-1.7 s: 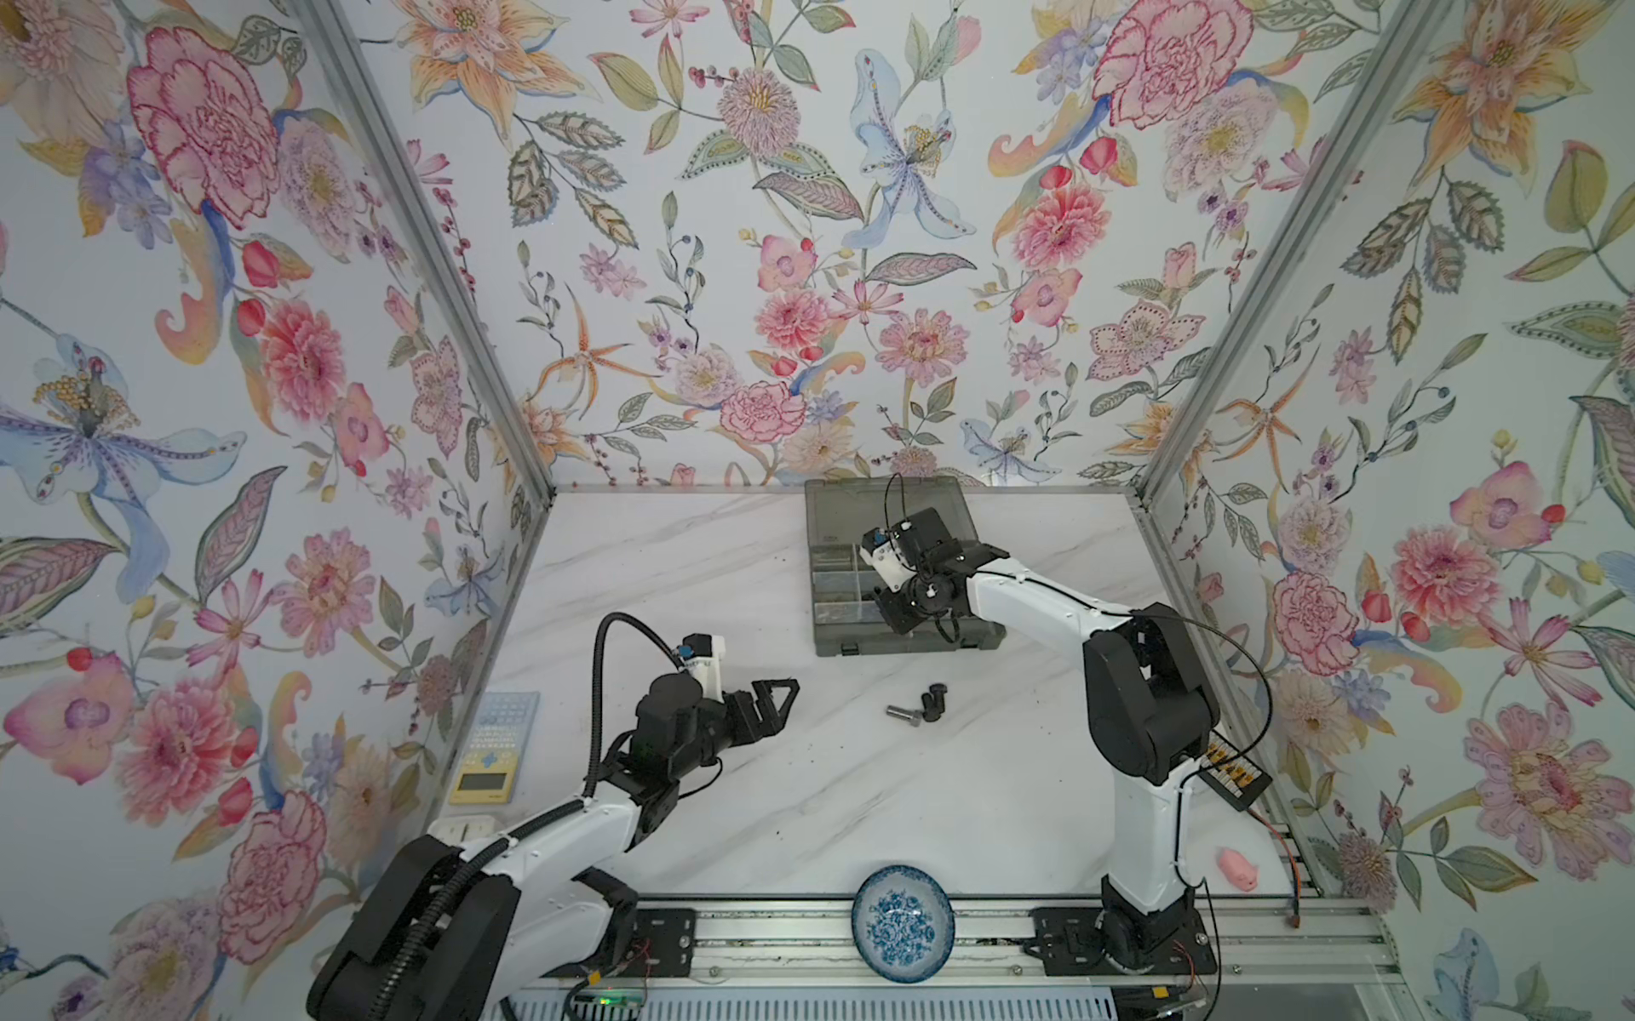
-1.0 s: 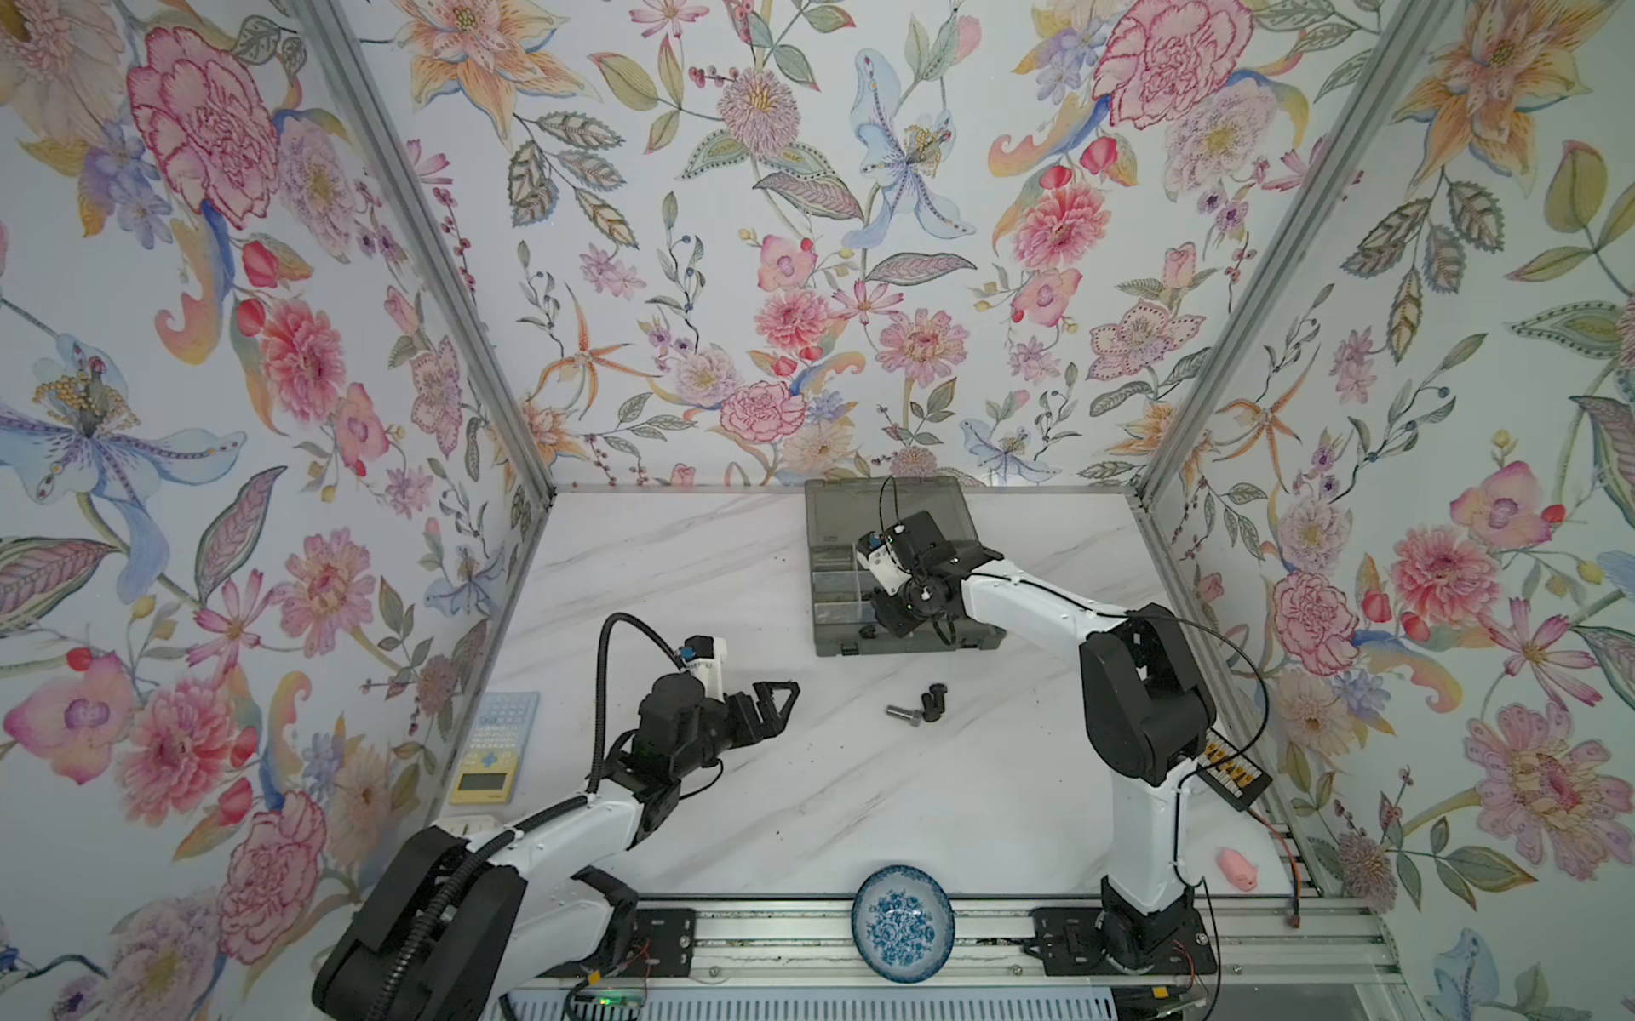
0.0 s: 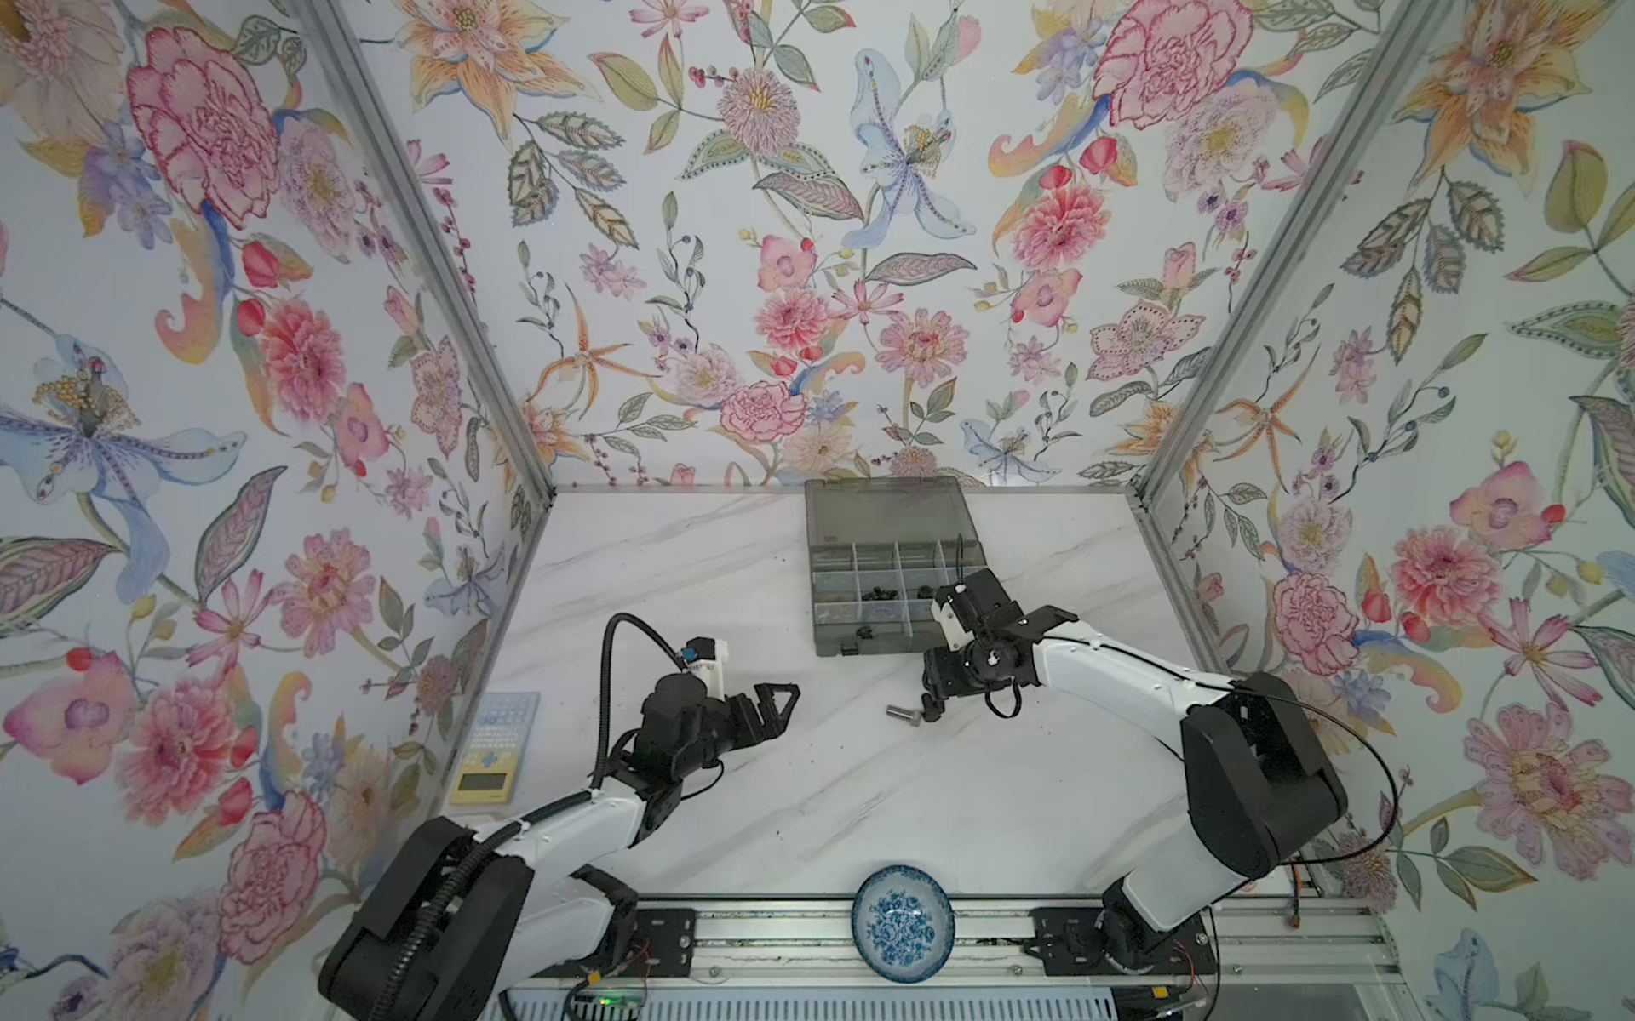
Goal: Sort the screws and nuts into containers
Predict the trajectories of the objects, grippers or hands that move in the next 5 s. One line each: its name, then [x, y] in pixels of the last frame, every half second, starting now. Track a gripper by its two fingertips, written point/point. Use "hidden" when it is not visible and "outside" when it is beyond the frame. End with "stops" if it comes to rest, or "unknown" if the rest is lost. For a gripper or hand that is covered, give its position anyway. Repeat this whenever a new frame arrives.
black nut: [938, 692] [938, 692] [938, 692] [936, 690] [932, 676] [915, 641] [887, 605] [880, 621] stops
right gripper: [930, 694]/[922, 671] [934, 698]/[928, 677] [937, 699]/[930, 680] [936, 698]/[930, 682] [934, 683]/[929, 668] [917, 649]/[912, 633] [889, 612]/[884, 597] [885, 625]/[878, 605] [905, 635]/[897, 615] [932, 698]/[922, 676] [931, 725]/[921, 700]

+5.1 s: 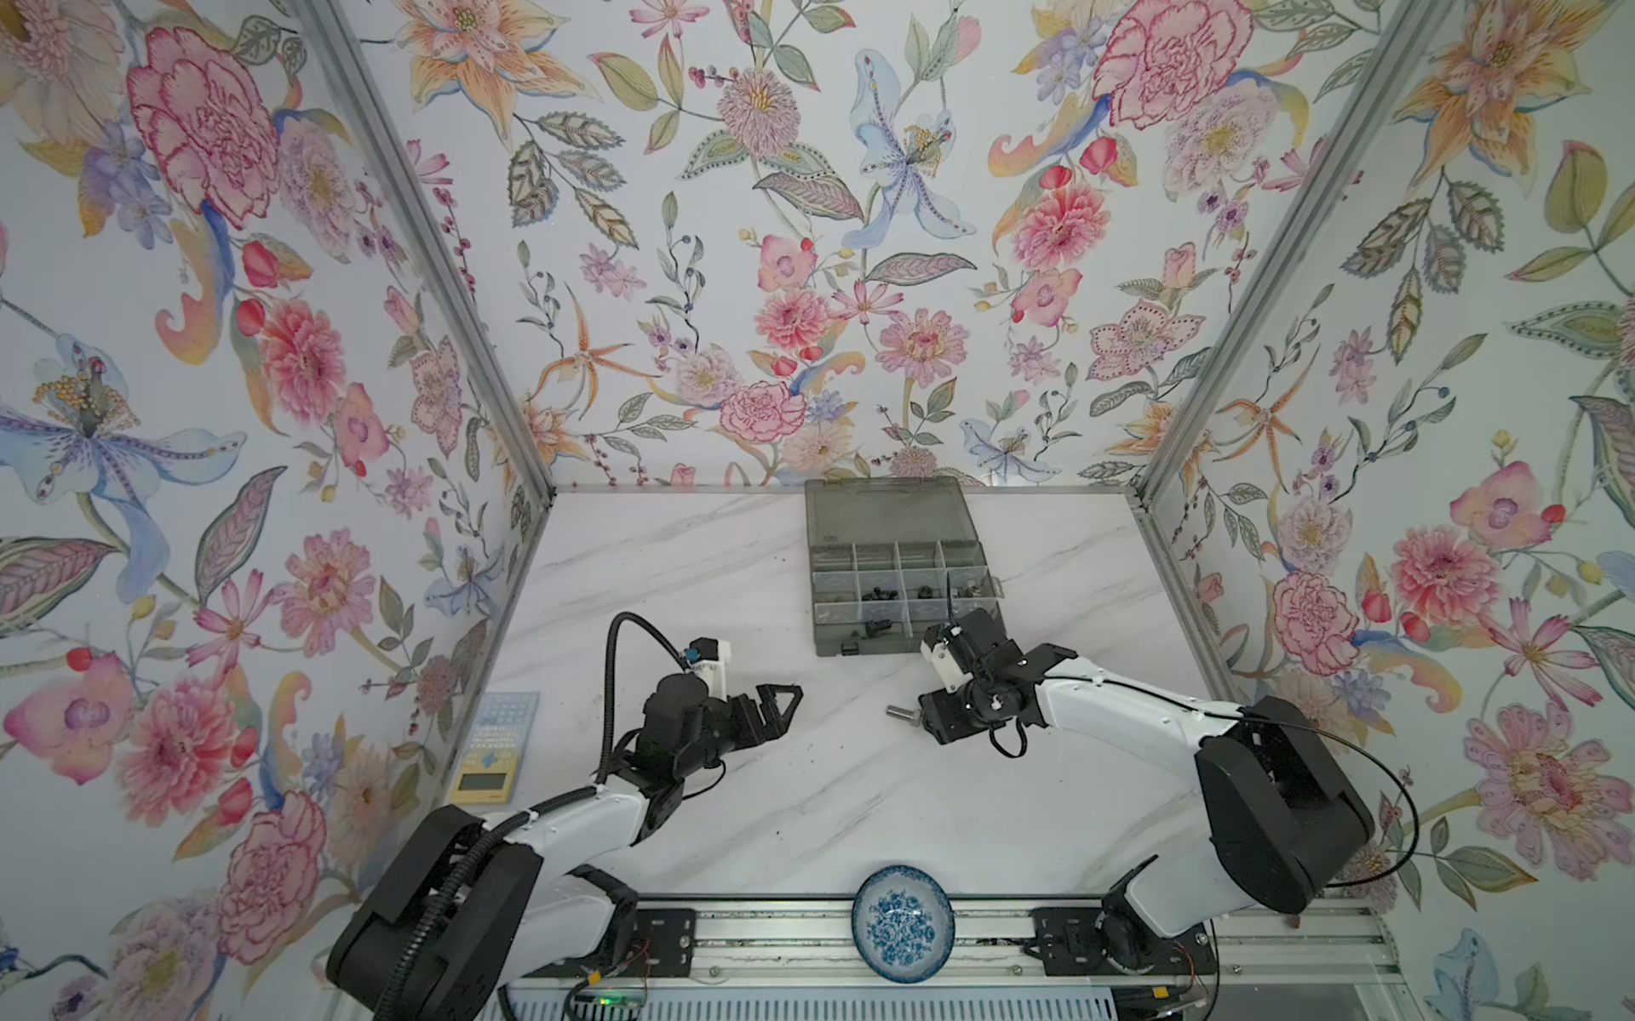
black bolt: [927, 707] [927, 707] [927, 707] [927, 706] [927, 695] [917, 651] [897, 610] [890, 616] stops
right gripper: [930, 727]/[920, 702] [930, 725]/[920, 702] [930, 719]/[920, 699] [930, 716]/[922, 698] [929, 705]/[922, 687] [920, 661]/[912, 643] [900, 619]/[892, 602] [892, 622]/[883, 604] [894, 627]/[883, 606] [903, 657]/[892, 638] [910, 713]/[897, 695]

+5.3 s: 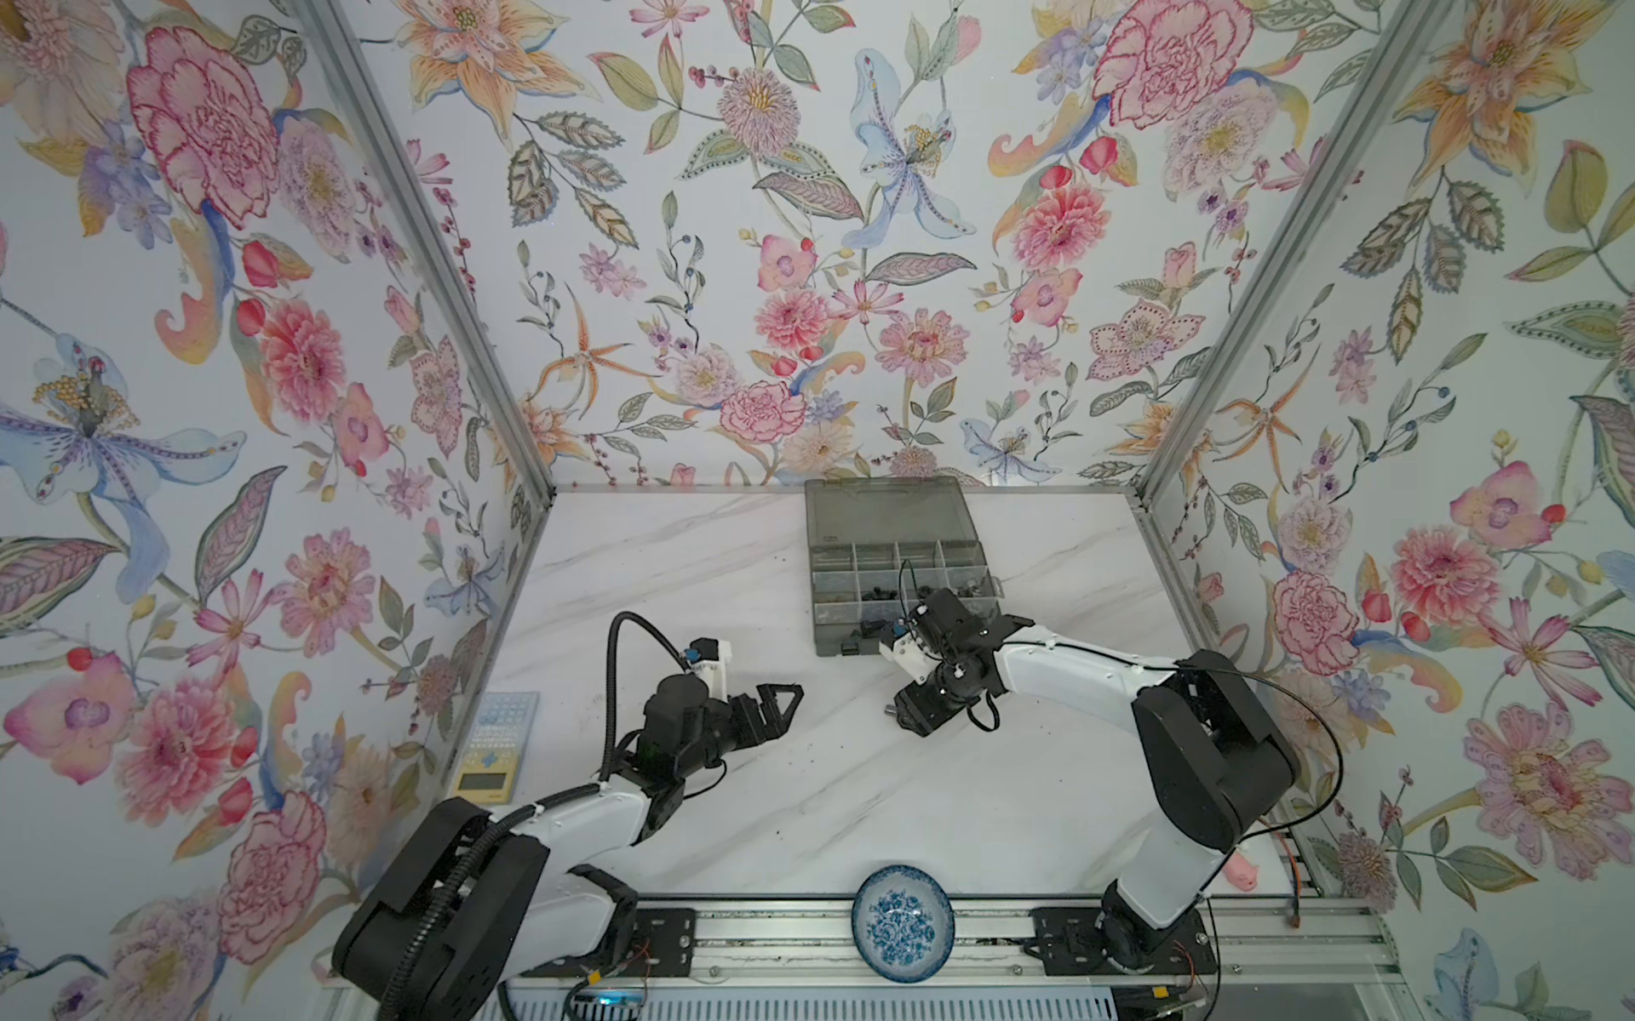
silver bolt: [902, 712] [899, 714] [894, 716] [889, 720] [899, 707] [939, 636] [950, 613] [950, 618] stops
left gripper: [802, 687]/[789, 720] [802, 687]/[789, 720] [802, 687]/[789, 720] [802, 687]/[789, 720] [802, 687]/[789, 720] [802, 687]/[789, 720] [800, 687]/[789, 720] [800, 687]/[788, 718] [797, 684]/[787, 717] [794, 674]/[787, 710] [774, 638]/[772, 682]
right gripper: [907, 725]/[894, 707] [902, 728]/[891, 710] [899, 729]/[890, 713] [899, 727]/[892, 715] [910, 715]/[902, 702] [948, 644]/[940, 631] [958, 620]/[950, 607] [958, 624]/[950, 611] [958, 628]/[948, 607] [966, 620]/[953, 600] [1007, 638]/[1001, 613]

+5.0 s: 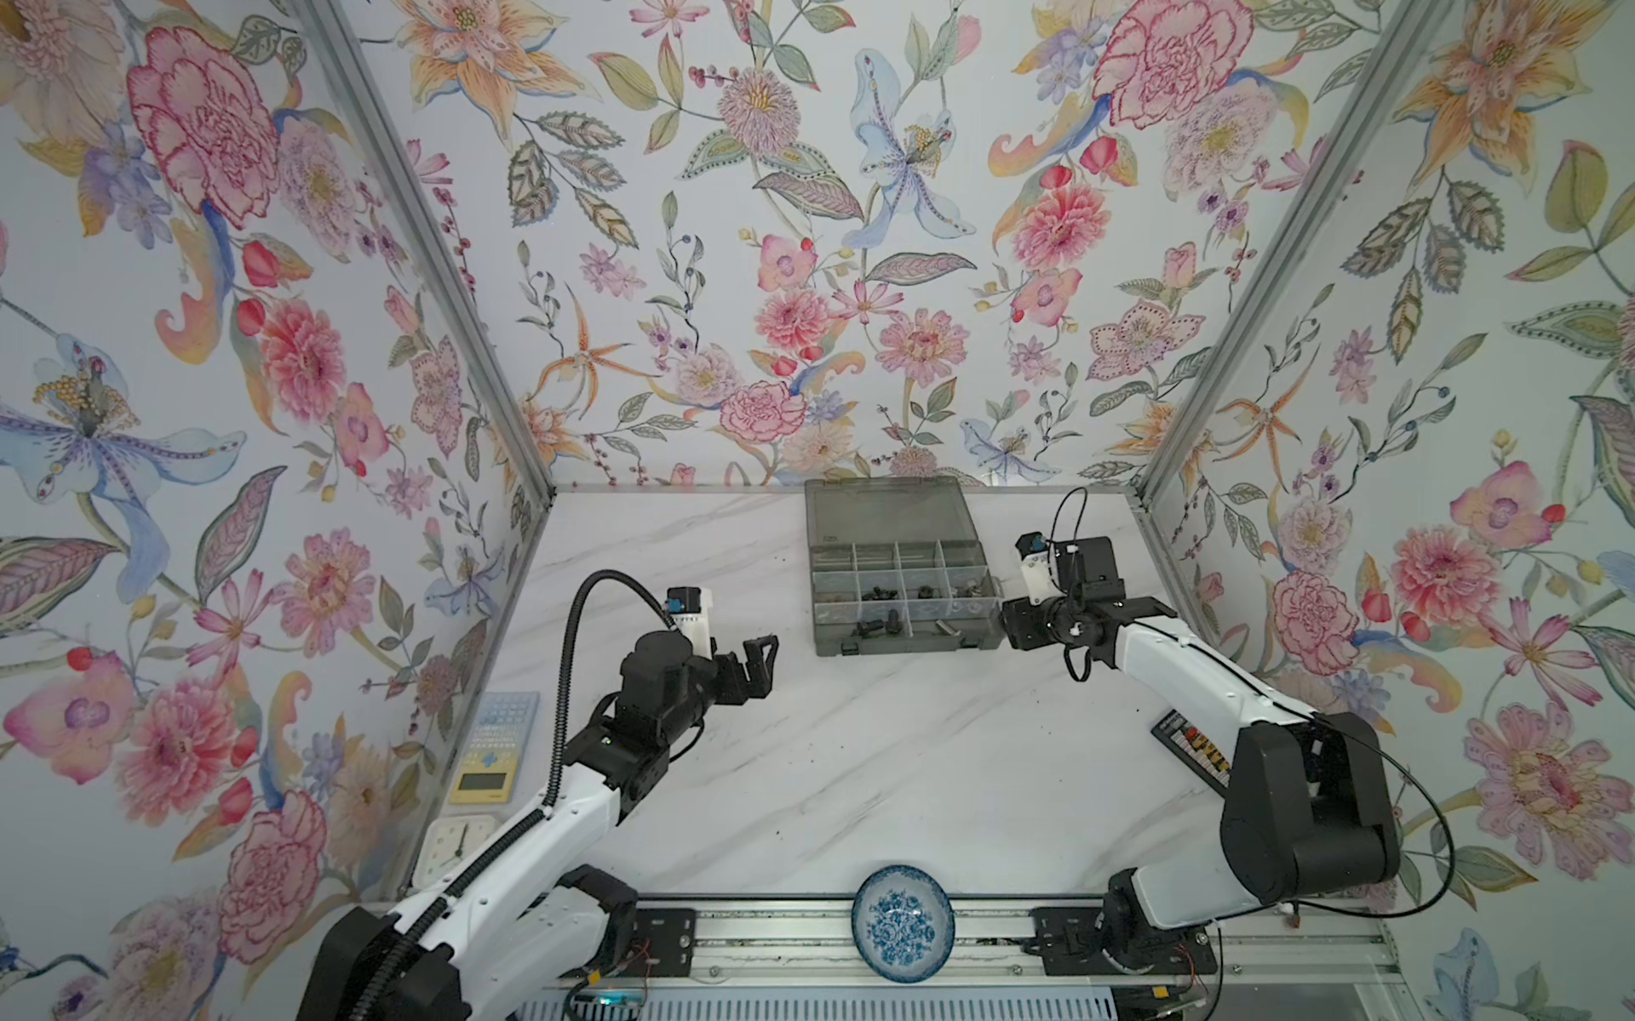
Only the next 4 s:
left gripper: [774, 638]/[772, 682] [731, 610]/[738, 664] [691, 620]/[705, 657] [627, 636]/[668, 648] [570, 647]/[646, 637] stops
right gripper: [1007, 638]/[1001, 613] [1055, 659]/[1053, 623] [1055, 659]/[1056, 616] [1046, 664]/[1050, 618] [1032, 671]/[1038, 623] stops

